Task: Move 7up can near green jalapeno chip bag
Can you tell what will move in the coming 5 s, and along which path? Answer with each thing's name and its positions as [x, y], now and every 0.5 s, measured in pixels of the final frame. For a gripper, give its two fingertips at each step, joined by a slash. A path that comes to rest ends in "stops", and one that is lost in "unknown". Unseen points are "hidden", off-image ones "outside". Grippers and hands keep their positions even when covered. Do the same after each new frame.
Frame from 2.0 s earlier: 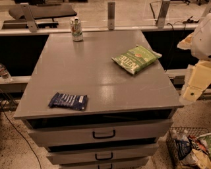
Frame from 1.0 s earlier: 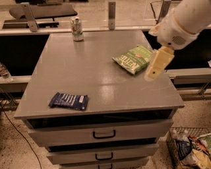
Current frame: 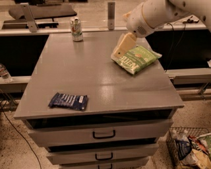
robot gripper with yellow fingers: [114, 59]/[114, 53] [113, 59]/[114, 53] [103, 56]/[105, 49] [92, 53]/[95, 45] [85, 49]/[89, 41] [78, 45]/[82, 38] [72, 40]/[77, 32] [68, 36]/[74, 29] [65, 33]/[71, 26] [69, 28]/[73, 24] [72, 25]/[76, 22]

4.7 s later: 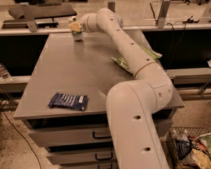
7up can: [76, 28] [79, 25] [91, 25] [108, 25] [121, 28] [129, 33] [128, 36] [126, 36] [126, 39] [126, 41] [129, 40]
robot gripper with yellow fingers: [70, 27]/[73, 24] [74, 25]/[77, 22] [86, 24]/[89, 21] [102, 25]/[104, 21] [115, 28]/[117, 24] [123, 32]/[125, 28] [123, 35]/[124, 31] [122, 35]/[123, 31] [122, 38]/[123, 33] [122, 39]/[123, 34] [125, 40]/[126, 33]

